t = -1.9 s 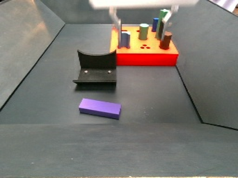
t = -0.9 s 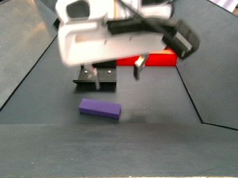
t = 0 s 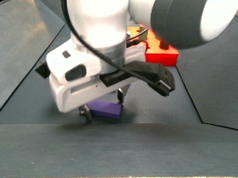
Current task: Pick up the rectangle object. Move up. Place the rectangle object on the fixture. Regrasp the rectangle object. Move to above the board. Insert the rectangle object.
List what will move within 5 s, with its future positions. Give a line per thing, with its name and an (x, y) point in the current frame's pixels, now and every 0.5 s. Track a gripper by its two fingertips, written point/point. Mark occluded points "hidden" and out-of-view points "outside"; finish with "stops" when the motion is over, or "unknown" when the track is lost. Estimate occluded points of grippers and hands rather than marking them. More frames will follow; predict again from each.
purple rectangular block: (100, 109) (100, 109) (104, 108) (107, 107) (106, 97) (105, 86) (102, 69) (99, 46) (89, 21) (86, 12) (92, 12)
gripper: (91, 115)/(119, 102) (90, 118)/(115, 102) (98, 113)/(109, 106) (100, 112)/(112, 105) (100, 105)/(112, 98) (97, 94)/(110, 87) (95, 77)/(109, 70) (92, 53)/(109, 47) (80, 27)/(96, 25) (75, 11)/(90, 12) (85, 17)/(100, 18)

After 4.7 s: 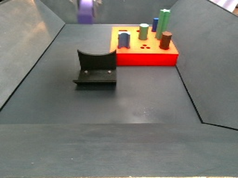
purple rectangular block: (86, 10) (94, 13) (95, 16) (97, 29) (97, 45) (97, 61) (97, 64) stops
gripper: (78, 13)/(93, 14) (87, 17)/(102, 17) (88, 16)/(102, 16) (90, 32)/(103, 32) (90, 55)/(102, 55) (83, 62)/(109, 62) (79, 46)/(107, 46) (76, 27)/(107, 27) (78, 4)/(109, 3) (78, 7)/(108, 4) (78, 8)/(109, 4)

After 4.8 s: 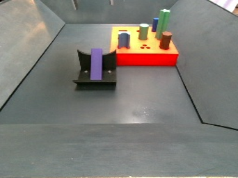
purple rectangular block: (96, 64) (96, 64) (96, 64) (96, 64) (96, 64) (96, 64) (96, 64) (97, 62) (94, 44) (91, 21) hidden
gripper: (78, 8)/(109, 4) (78, 8)/(109, 5) (78, 7)/(110, 4) (77, 5)/(111, 3) (79, 14)/(112, 12) (84, 39)/(113, 35) (85, 56)/(112, 54) (92, 61)/(104, 60) (88, 44)/(102, 43) (85, 21)/(100, 21) outside

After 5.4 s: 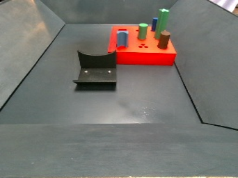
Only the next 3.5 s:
purple rectangular block: hidden hidden hidden hidden (123, 1) (122, 7) (122, 15) (121, 24)
gripper: outside outside outside outside outside (119, 11)/(128, 11) (117, 15)/(126, 15) (116, 23)/(125, 22)

